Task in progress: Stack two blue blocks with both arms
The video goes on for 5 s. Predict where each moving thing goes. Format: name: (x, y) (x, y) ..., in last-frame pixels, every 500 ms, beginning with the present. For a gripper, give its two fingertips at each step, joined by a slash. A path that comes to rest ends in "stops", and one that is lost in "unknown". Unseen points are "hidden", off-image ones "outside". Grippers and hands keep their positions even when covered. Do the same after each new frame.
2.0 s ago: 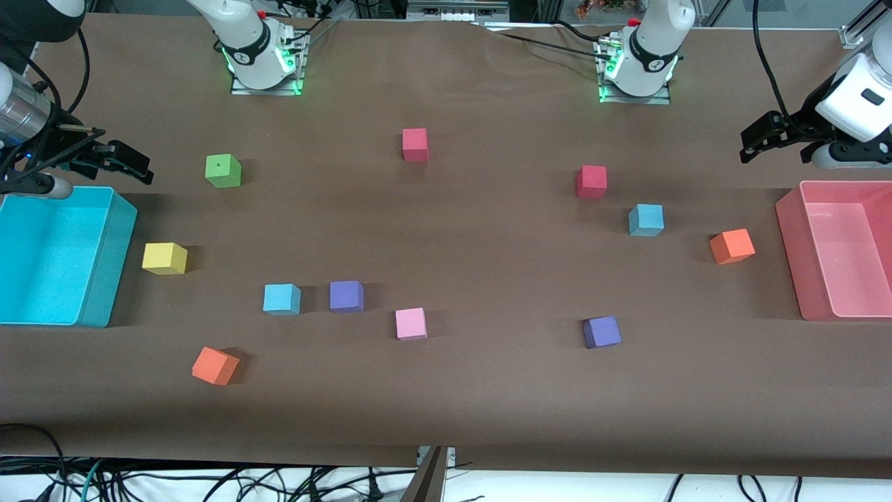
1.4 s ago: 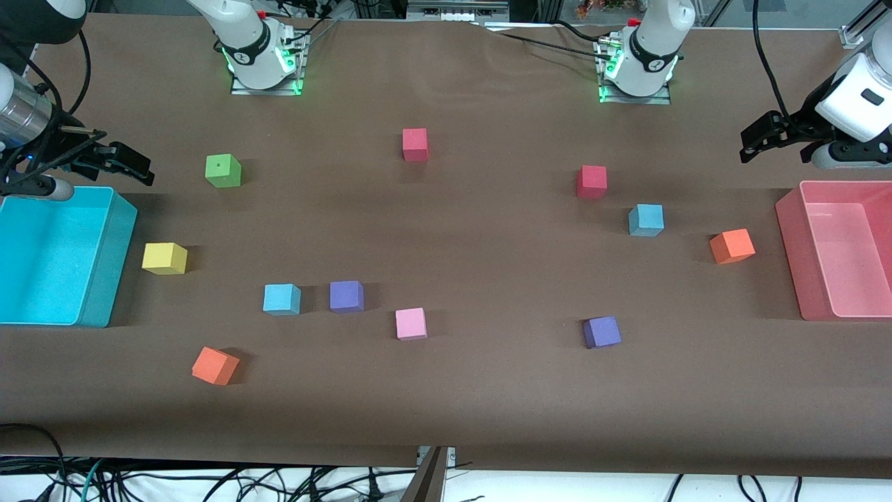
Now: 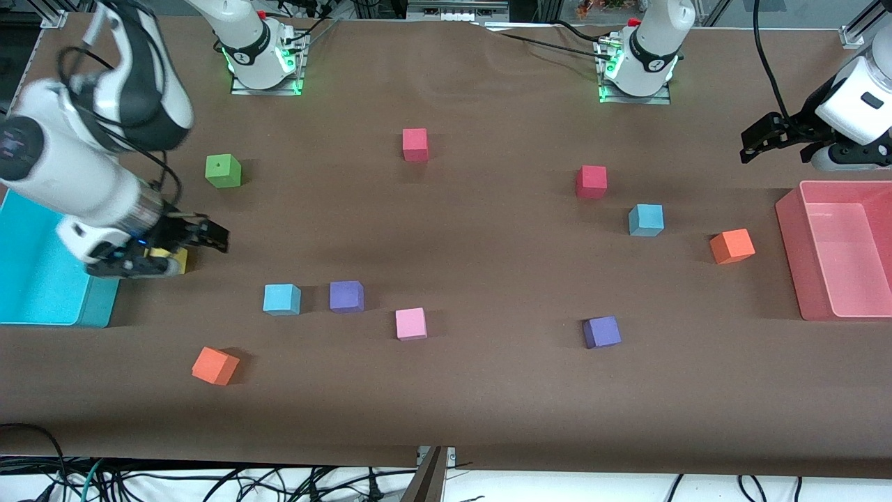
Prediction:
light blue block: (282, 298) (282, 298) (280, 296) (278, 293) (297, 271) (377, 237) (413, 230) stops
robot's left gripper: (744, 157)/(800, 156) (744, 158)/(799, 157) (743, 158)/(799, 156) (743, 159)/(798, 157) (743, 159)/(798, 157) (743, 159)/(798, 157) (743, 159)/(798, 157) (727, 171)/(779, 169) (679, 203)/(722, 202) (654, 208)/(692, 207) (637, 221)/(672, 220)
robot's right gripper: (178, 249)/(223, 248) (237, 287)/(277, 284) (261, 299)/(298, 295) (271, 305)/(294, 302) (271, 268)/(298, 265) (381, 226)/(406, 226) (401, 236)/(424, 235) (399, 236)/(427, 235) (401, 235)/(437, 232) (359, 223)/(401, 216) (331, 190)/(369, 170)

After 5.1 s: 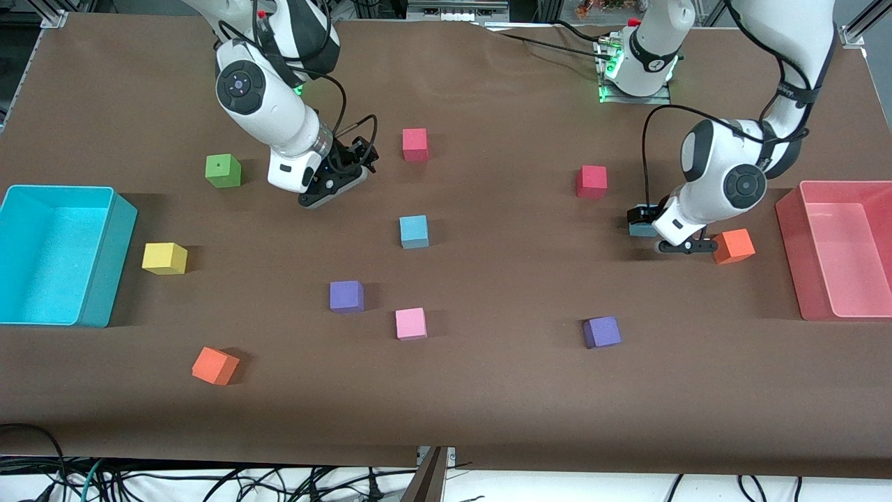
light blue block: (645, 219) (643, 219) (631, 217) (579, 213) (485, 212) (418, 223) hidden hidden hidden hidden hidden
robot's left gripper: (633, 221)/(668, 220) (629, 223)/(654, 223) (631, 223)/(654, 223) (571, 212)/(596, 212) (470, 212)/(494, 210) (421, 223)/(444, 219) (406, 232)/(429, 228) (401, 227)/(424, 223) (397, 228)/(429, 222) (396, 233)/(434, 226) (460, 230)/(502, 214)
robot's right gripper: (334, 191)/(370, 171) (351, 196)/(380, 171) (361, 217)/(383, 190) (375, 220)/(395, 191) (387, 227)/(405, 198) (388, 229)/(406, 199) (391, 231)/(407, 200) (391, 231)/(407, 200) (392, 231)/(408, 200) (384, 230)/(401, 199) (357, 204)/(378, 176)

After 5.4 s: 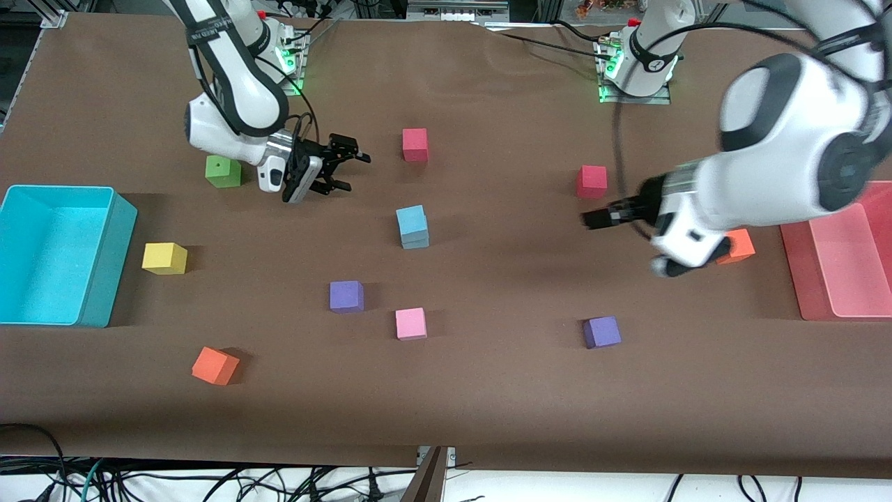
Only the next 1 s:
robot's left gripper: (585, 218)/(626, 204) (708, 191)/(762, 189) (743, 186)/(802, 188)
robot's right gripper: (351, 187)/(369, 161) (285, 169)/(307, 144) (167, 164)/(212, 149)

